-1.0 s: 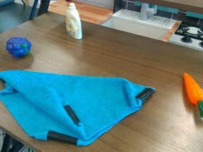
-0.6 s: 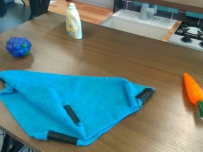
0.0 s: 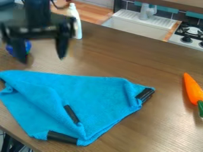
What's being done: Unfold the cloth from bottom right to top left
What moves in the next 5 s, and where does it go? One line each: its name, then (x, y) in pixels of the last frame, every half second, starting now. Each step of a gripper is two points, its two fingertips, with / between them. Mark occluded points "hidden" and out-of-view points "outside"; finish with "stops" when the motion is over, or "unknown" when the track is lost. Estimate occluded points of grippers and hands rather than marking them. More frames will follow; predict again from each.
blue cloth with black taped corners: (70, 102) (70, 102) (70, 102) (70, 102) (70, 103) (69, 103) (69, 99) (69, 92) (68, 88) (66, 85) (64, 82)
black robot gripper: (24, 63)/(62, 59) (38, 100)/(73, 91) (43, 112)/(77, 104) (48, 124)/(80, 117) (56, 124)/(74, 121) (63, 111)/(69, 111) (70, 71)/(76, 72) (74, 44)/(80, 43) (73, 31)/(78, 30) (68, 28)/(74, 27) (63, 28)/(69, 26)

